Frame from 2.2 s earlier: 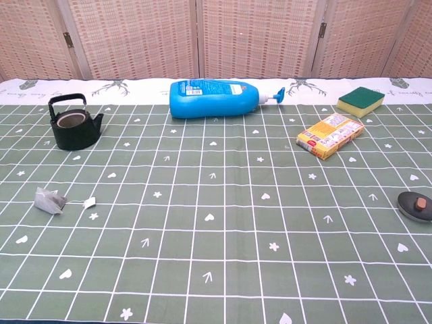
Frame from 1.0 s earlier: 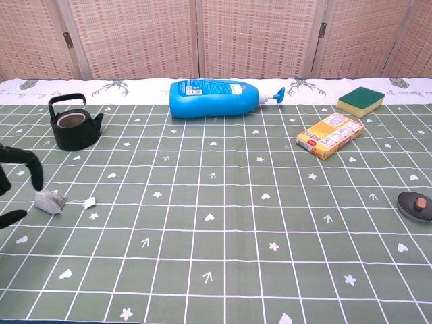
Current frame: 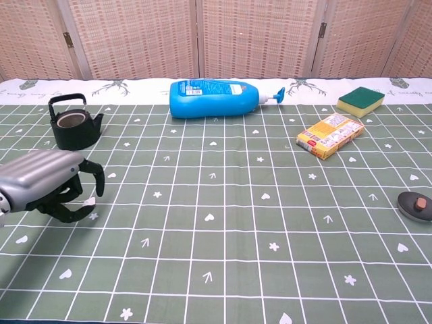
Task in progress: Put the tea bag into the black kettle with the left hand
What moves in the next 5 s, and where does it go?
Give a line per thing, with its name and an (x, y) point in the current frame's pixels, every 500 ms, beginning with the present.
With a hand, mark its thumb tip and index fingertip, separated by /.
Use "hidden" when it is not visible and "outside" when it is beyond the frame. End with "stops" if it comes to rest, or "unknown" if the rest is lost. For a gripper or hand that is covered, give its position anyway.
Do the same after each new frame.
pyramid tea bag: (50, 201) hidden hidden hidden hidden hidden (46, 202) (46, 202) (121, 145) (51, 150) (112, 117)
left robot hand: (93, 207)/(100, 195) (87, 211)/(96, 197) (86, 213)/(96, 198) (87, 210)/(92, 200) (84, 208)/(83, 201) (83, 202)/(80, 196) (84, 179)/(82, 172) (83, 132)/(80, 125) (74, 82)/(70, 74) (72, 51)/(68, 43) (77, 46)/(74, 38)

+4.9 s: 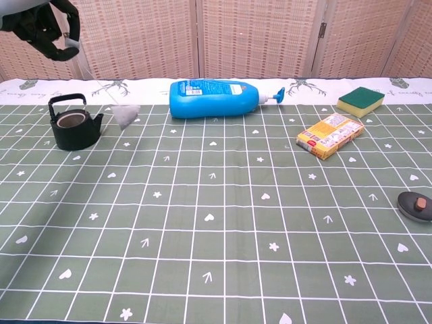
pyramid tea bag: (125, 115) (81, 118) (111, 97) (77, 104) (85, 102) (78, 107) (69, 115) stops
left robot hand: (77, 50)/(74, 41) (77, 34)/(74, 26) (70, 24)/(67, 16) (58, 28)/(55, 20) (45, 36)/(42, 28) (42, 57)/(40, 49) (52, 94)/(50, 86) (70, 139)/(71, 130) (60, 144)/(74, 120) (41, 154)/(65, 95) (28, 152)/(59, 101)

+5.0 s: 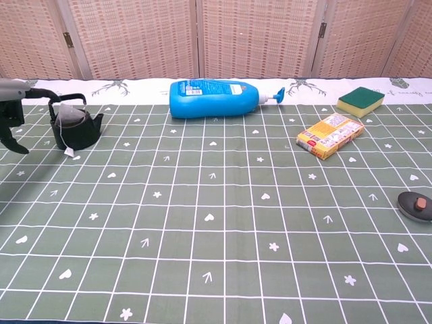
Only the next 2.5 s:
pyramid tea bag: (69, 115) (69, 116) (70, 118) (72, 122) stops
left robot hand: (28, 152)/(59, 101) (34, 156)/(65, 106) (38, 165)/(68, 115) (43, 167)/(72, 120) (40, 149)/(69, 99) (31, 126)/(58, 67)

